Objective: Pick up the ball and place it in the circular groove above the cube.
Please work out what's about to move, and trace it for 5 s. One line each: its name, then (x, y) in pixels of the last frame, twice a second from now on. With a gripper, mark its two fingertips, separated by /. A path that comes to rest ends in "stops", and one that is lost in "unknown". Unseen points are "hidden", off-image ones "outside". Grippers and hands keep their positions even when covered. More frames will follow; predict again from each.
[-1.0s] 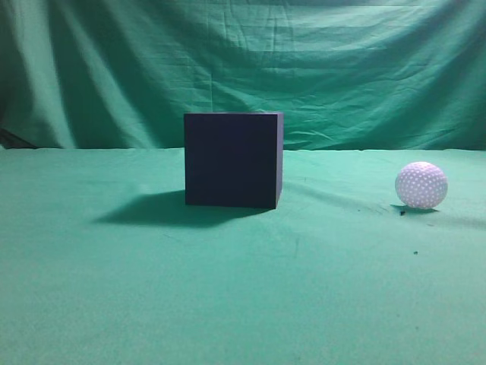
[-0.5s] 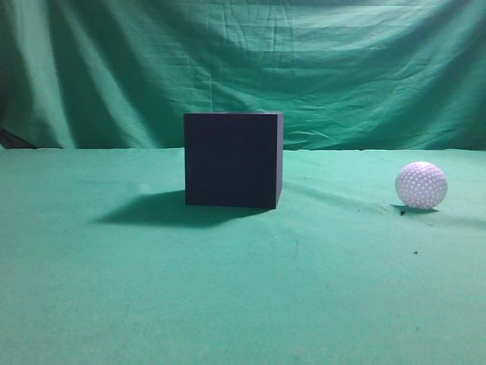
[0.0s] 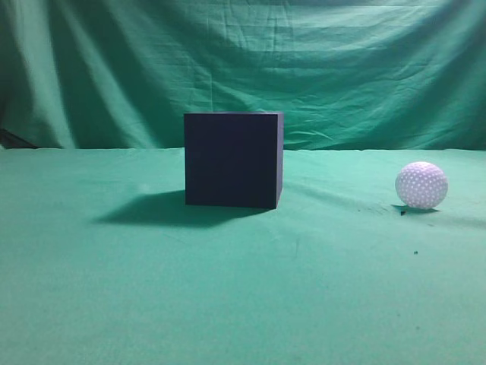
white dimpled ball: (421, 186) (421, 186) (421, 186) (421, 186) (421, 186) (421, 185) (420, 183) (296, 23) (245, 72) (239, 104) (238, 113)
robot's right gripper: outside outside outside outside (438, 110)/(442, 110) (392, 184)/(438, 176) (401, 192)/(422, 188) (279, 27)/(302, 31) (227, 87)/(251, 89) (204, 85)/(255, 89) outside

